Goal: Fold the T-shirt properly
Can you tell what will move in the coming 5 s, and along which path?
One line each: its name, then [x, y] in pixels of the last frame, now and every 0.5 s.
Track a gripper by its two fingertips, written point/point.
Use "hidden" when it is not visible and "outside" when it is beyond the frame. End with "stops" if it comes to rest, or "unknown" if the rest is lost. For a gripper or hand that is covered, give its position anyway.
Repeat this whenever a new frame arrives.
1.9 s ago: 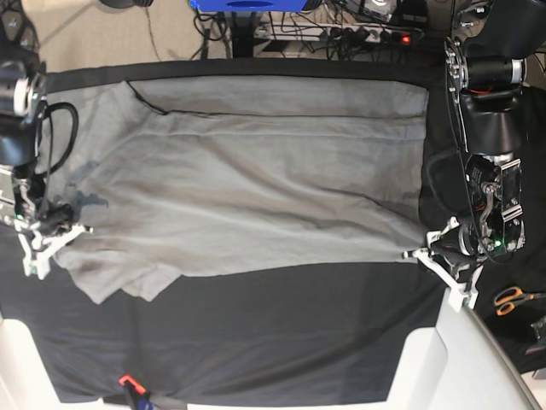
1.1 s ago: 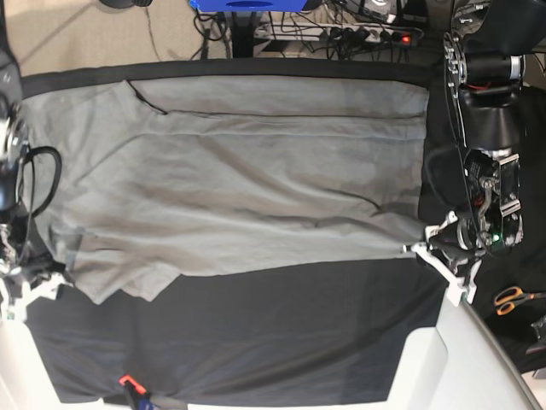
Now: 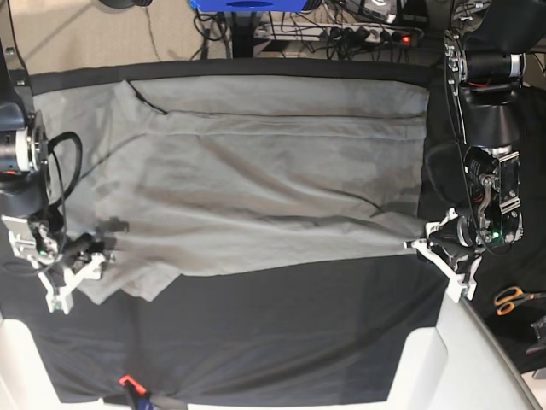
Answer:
robot's left gripper: [422, 256]/[420, 256] [420, 248]/[419, 248] [420, 247]/[419, 248] [420, 248]/[419, 248] [421, 247]/[420, 247] [421, 248]/[419, 248] [424, 242]/[422, 242] stops
robot's right gripper: [99, 280]/[75, 277] [62, 290]/[60, 290] [58, 251]/[34, 243] [47, 241]/[46, 241] [37, 222]/[37, 222] [41, 250]/[23, 244] [65, 257]/[41, 249] [75, 274]/[51, 267] [88, 267]/[63, 262] [76, 262]/[75, 261] [65, 262]/[40, 252]

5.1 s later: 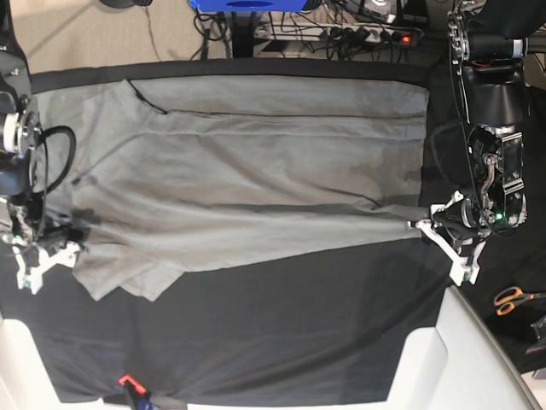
grey T-shirt: [226, 173] [226, 173] [226, 173] [226, 174] [226, 177] [225, 175] [218, 166] [215, 160] [212, 154] stops
robot's left gripper: [427, 239]/[426, 239] [427, 239]/[426, 239] [427, 239]/[426, 239] [427, 243]/[426, 243] [428, 262]/[427, 262] [426, 244]/[425, 244] [424, 207]/[422, 207] [433, 194]/[431, 194] [427, 182]/[426, 181] stops
robot's right gripper: [73, 262]/[48, 253] [61, 252]/[52, 249] [55, 265]/[54, 265] [57, 281]/[56, 280] [50, 284]/[49, 284] [52, 252]/[51, 252] [56, 232]/[55, 232] [49, 226]/[48, 226] [53, 197]/[43, 196] [79, 269]/[56, 269] [86, 266]/[62, 263]

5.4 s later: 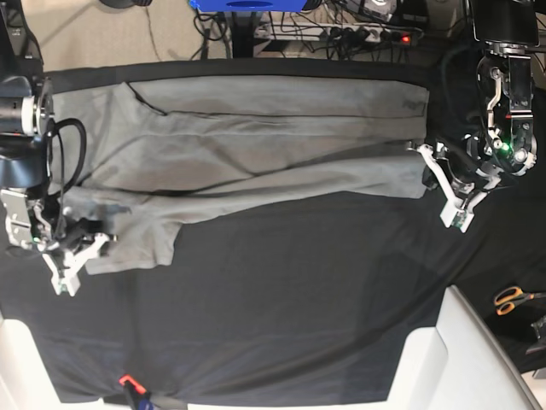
grey T-shirt: [212, 154] [214, 162] [215, 169] [216, 173] [217, 170] [215, 159] [215, 151] [218, 146] stops
robot's left gripper: [428, 183]/[427, 182] [430, 188]/[429, 187] [434, 221]/[433, 220] [435, 224]/[433, 224] [432, 228]/[431, 228] [428, 200]/[426, 200] [417, 192]/[415, 191] [418, 175]/[417, 174] [406, 165]/[405, 164] [407, 157]/[406, 157] [409, 157]/[408, 157]
robot's right gripper: [102, 255]/[92, 254] [92, 286]/[91, 286] [87, 306]/[87, 306] [89, 312]/[88, 312] [93, 303]/[92, 303] [76, 259]/[75, 259] [55, 219]/[55, 219] [63, 188]/[62, 188] [70, 168]/[69, 168] [70, 152]/[69, 152] [75, 139]/[75, 139]

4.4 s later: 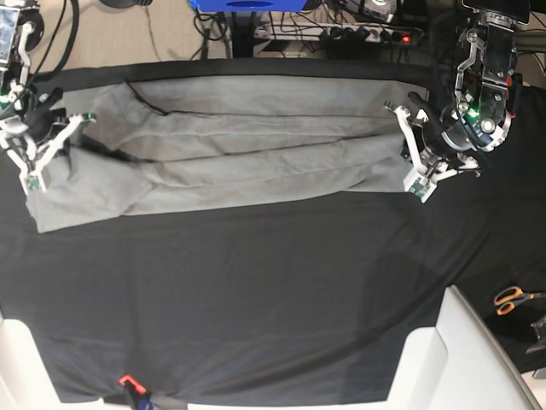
grey T-shirt: [218, 143] [218, 143] [217, 142] [217, 141] [217, 141] [217, 141] [217, 141] [217, 141] [217, 141] [217, 141] [258, 143]
robot's left gripper: [407, 157]/[406, 156] [410, 158]/[409, 157] [410, 152]/[409, 151] [413, 142]/[412, 141] [412, 142]/[410, 141] [415, 139]/[408, 134] [489, 190]/[438, 175] [453, 127]/[418, 129] [417, 144]/[384, 147] [397, 135]/[395, 135] [452, 155]/[450, 155]
robot's right gripper: [66, 156]/[65, 156] [75, 141]/[74, 141] [79, 135]/[79, 135] [81, 132]/[81, 132] [81, 126]/[80, 126] [68, 119]/[48, 118] [42, 137]/[23, 134] [41, 137]/[22, 133] [50, 138]/[31, 135] stops

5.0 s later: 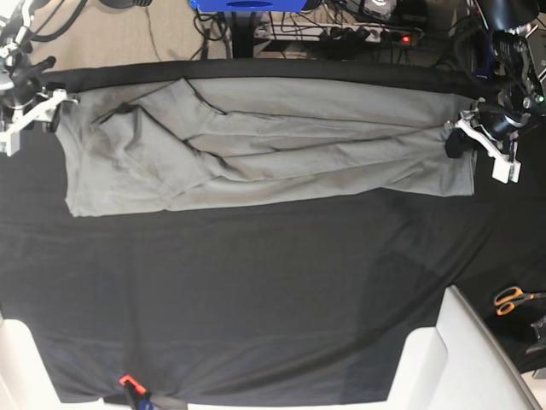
grey T-shirt: [258, 143] [235, 143] [212, 143] [206, 143] [203, 143] stops
robot's left gripper: [452, 155]/[450, 155] [374, 144]/[371, 143] [292, 158]/[289, 156] [264, 158]/[261, 156] [250, 153]/[247, 152] [238, 147]/[235, 145] [239, 166]/[209, 145] [153, 163]/[130, 128] [261, 166]/[258, 164] [290, 107]/[290, 107] [312, 102]/[311, 102]
robot's right gripper: [51, 135]/[31, 131] [51, 135]/[32, 132] [50, 135]/[31, 132] [50, 136]/[31, 133] [50, 136]/[31, 133] [50, 136]/[31, 133] [50, 136]/[31, 133] [52, 142]/[33, 138] [60, 145]/[40, 144] [66, 149]/[46, 149] [54, 157]/[34, 156]

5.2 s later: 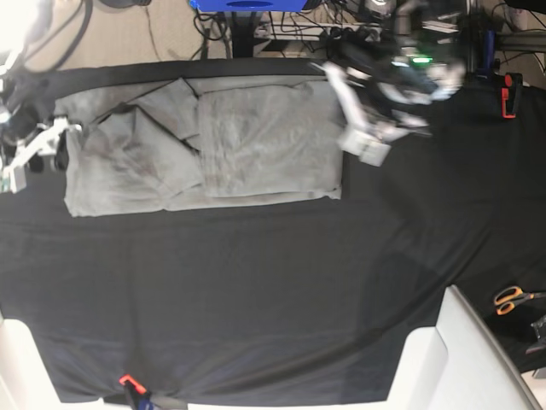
grey T-shirt: [200, 143] [200, 143] [200, 143] [200, 143] [201, 143] [195, 144] [173, 148] [162, 151] [187, 150] [195, 151] [196, 150]
robot's left gripper: [349, 125]/[349, 125] [423, 107]/[423, 107] [419, 86]/[419, 86] [417, 84]/[417, 84] [414, 78]/[414, 78] stops
robot's right gripper: [59, 175]/[39, 175] [39, 158]/[20, 151] [51, 184]/[35, 165] [82, 165]/[64, 149] [114, 164]/[93, 152] [104, 155]/[102, 154] [45, 175]/[43, 174] [78, 179]/[75, 180] [156, 172]/[152, 174] [203, 169]/[199, 171] [208, 156]/[204, 158]

